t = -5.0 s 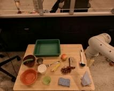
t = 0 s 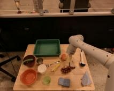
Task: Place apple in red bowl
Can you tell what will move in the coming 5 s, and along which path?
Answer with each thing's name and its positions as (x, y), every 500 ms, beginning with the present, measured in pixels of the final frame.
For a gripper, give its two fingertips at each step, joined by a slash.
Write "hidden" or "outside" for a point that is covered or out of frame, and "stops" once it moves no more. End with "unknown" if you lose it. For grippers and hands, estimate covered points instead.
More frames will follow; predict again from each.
red-yellow apple: (64, 57) (63, 57) (62, 57) (61, 56) (60, 56) (59, 56) (58, 55) (57, 55) (56, 55) (55, 55) (55, 54)
robot's right gripper: (67, 63)/(66, 53) (67, 62)/(66, 53) (67, 62)/(66, 53) (67, 62)/(65, 53) (66, 62)/(65, 54) (66, 62)/(65, 54) (65, 60)/(64, 56) (65, 57)/(64, 56) (62, 55)/(62, 54) (60, 54)/(59, 53) (56, 54)/(56, 53)

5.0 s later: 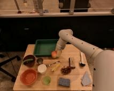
red-yellow apple: (55, 54) (51, 56) (48, 58) (45, 60) (42, 61) (39, 63) (36, 65) (33, 67) (30, 69) (27, 70) (24, 72)
robot's right gripper: (56, 54)/(56, 53) (54, 54)/(54, 54) (51, 55)/(50, 54) (48, 56)/(48, 55) (46, 57)/(45, 56) (41, 59)/(40, 58) (36, 62)/(36, 61) (33, 64)/(33, 63) (30, 67)/(30, 66) (28, 70)/(27, 69) (26, 71)/(26, 70)

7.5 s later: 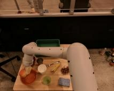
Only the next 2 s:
red-yellow apple: (23, 73) (24, 73) (26, 73) (27, 73) (28, 73)
robot's right gripper: (25, 72)/(24, 71) (26, 72)/(25, 71) (28, 72)/(27, 71) (29, 72)/(29, 71) (31, 72)/(30, 71)

